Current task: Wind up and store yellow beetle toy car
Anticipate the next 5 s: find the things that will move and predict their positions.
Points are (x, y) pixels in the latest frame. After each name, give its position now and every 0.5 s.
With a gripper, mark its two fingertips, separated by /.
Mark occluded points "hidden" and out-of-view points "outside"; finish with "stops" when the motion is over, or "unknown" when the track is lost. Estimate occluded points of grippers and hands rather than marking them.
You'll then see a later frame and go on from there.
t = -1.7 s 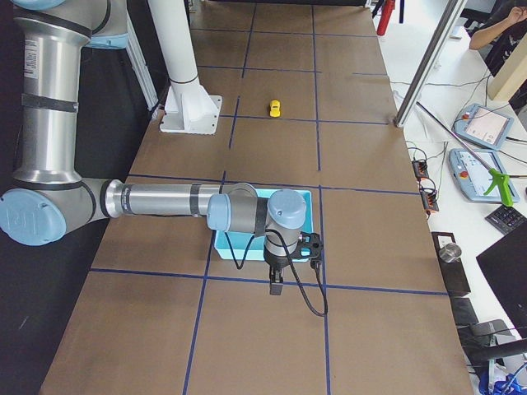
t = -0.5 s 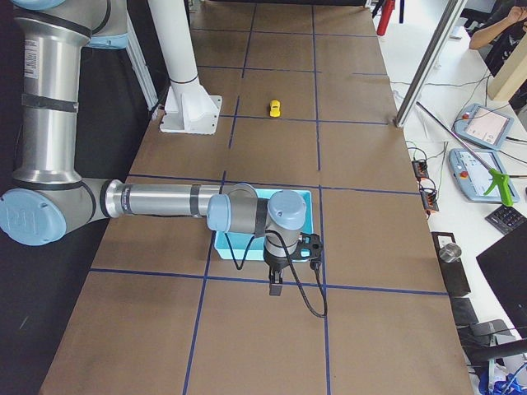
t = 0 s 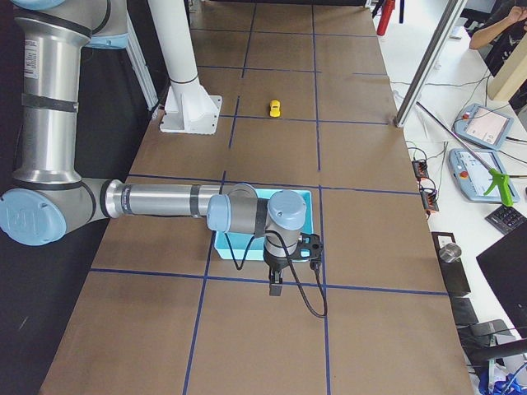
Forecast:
robot's left gripper: (294, 0)/(292, 6) (295, 0)/(293, 6) outside/(294, 5) outside/(293, 6) outside/(295, 7) (304, 17)/(293, 24) (295, 39)/(280, 44) (280, 59)/(263, 62) (275, 83)/(258, 85) (277, 95)/(260, 96) (281, 102)/(264, 103)

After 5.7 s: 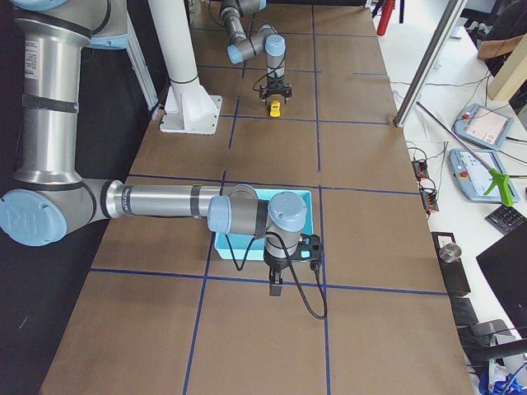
yellow beetle toy car: (275, 108) (275, 108) (275, 108) (275, 108) (275, 107) (275, 107) (277, 107) (281, 106) (283, 105) (284, 105) (285, 101)
robot's left gripper: (286, 110)/(269, 111) (287, 115)/(270, 116) (286, 118)/(269, 119) (285, 119)/(268, 119) (283, 119)/(268, 120) (281, 120)/(271, 120) (285, 117)/(275, 117) (288, 117)/(278, 118) (290, 118)/(280, 118) stops

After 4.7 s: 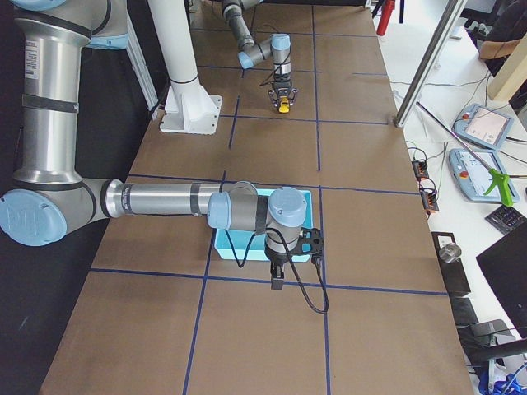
yellow beetle toy car: (284, 105) (285, 99) (287, 93) (288, 89) (287, 103) (281, 152) (278, 185) (278, 185) (278, 185) hidden hidden
robot's left gripper: (291, 117)/(281, 117) (293, 112)/(284, 113) (293, 106)/(284, 106) (296, 96)/(286, 97) (300, 92)/(284, 92) (302, 89)/(286, 89) (309, 72)/(293, 72) (306, 59)/(290, 60) (307, 45)/(293, 47) (313, 26)/(305, 33) (306, 12)/(304, 19)
robot's right gripper: (275, 255)/(275, 284) (275, 255)/(275, 283) (275, 254)/(275, 283) (275, 254)/(275, 283) (276, 254)/(275, 283) (275, 254)/(275, 283) (275, 254)/(275, 283) (276, 253)/(275, 282) (275, 253)/(275, 282) (279, 238)/(282, 265) (286, 206)/(296, 230)

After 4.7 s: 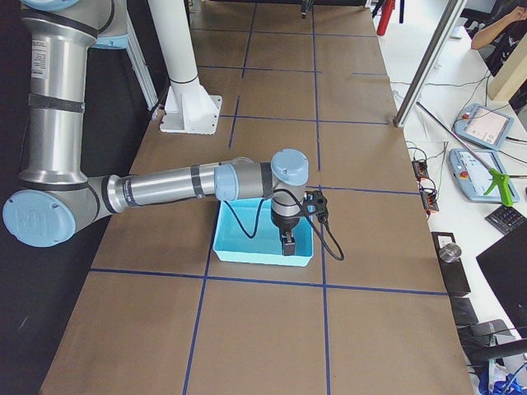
robot's left gripper: (311, 21)/(306, 28) (303, 8)/(302, 15) (296, 1)/(295, 8) (292, 1)/(290, 7) stops
robot's right gripper: (281, 227)/(286, 253) (288, 194)/(300, 215) (277, 174)/(295, 187) (265, 175)/(285, 181) (262, 181)/(283, 185) (264, 184)/(285, 186) (265, 189)/(287, 191) (268, 190)/(288, 192) (271, 190)/(286, 191) (275, 184)/(286, 185) (275, 177)/(286, 178)

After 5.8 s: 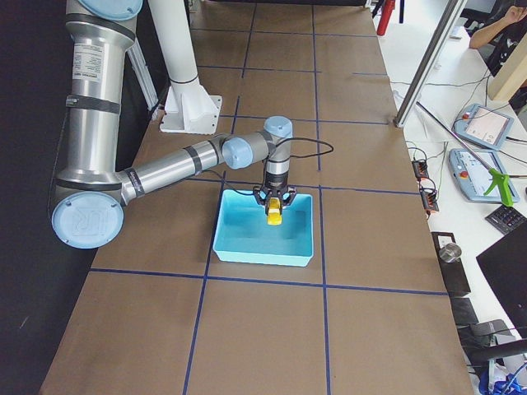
yellow beetle toy car: (274, 212) (273, 224) (273, 235) (272, 238) (271, 237) (270, 236) (270, 236) (270, 236) (270, 236) (270, 236) hidden
robot's right gripper: (267, 214)/(279, 214) (267, 228)/(279, 230) (267, 237)/(279, 239) (266, 237)/(277, 239) (264, 237)/(276, 238) (264, 236)/(276, 238) (260, 228)/(283, 231) (263, 214)/(287, 220) (270, 214)/(293, 229) (269, 223)/(275, 251) (261, 255)/(255, 285)

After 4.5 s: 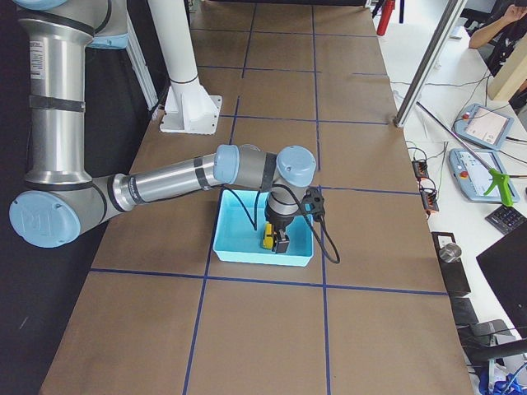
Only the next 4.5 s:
robot's right gripper: (269, 223)/(275, 251) (261, 255)/(255, 285) (262, 275)/(256, 307) (269, 271)/(264, 303) (272, 252)/(269, 282) (268, 247)/(266, 276) (265, 254)/(265, 284) stops

